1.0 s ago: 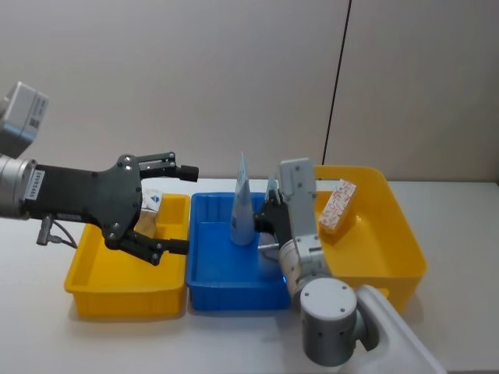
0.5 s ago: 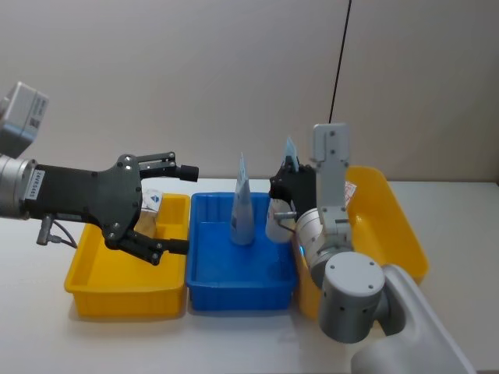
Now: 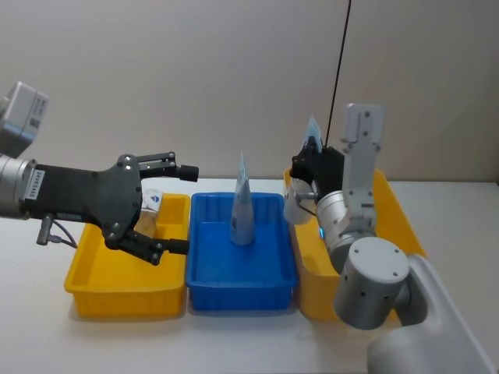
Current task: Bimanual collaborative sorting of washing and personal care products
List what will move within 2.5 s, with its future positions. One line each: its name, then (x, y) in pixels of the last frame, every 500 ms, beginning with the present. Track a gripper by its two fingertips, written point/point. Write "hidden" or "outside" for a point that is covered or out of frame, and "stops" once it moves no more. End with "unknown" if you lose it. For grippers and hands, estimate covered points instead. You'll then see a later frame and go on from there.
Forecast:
light blue squeeze tube: (304, 175) (330, 171) (349, 179) (352, 205) (349, 230) (345, 254)
robot's right gripper: (314, 136)/(315, 136) (344, 125)/(346, 125) (360, 142)/(362, 142) (356, 167)/(358, 167) (350, 178)/(359, 177) (337, 175)/(367, 172)

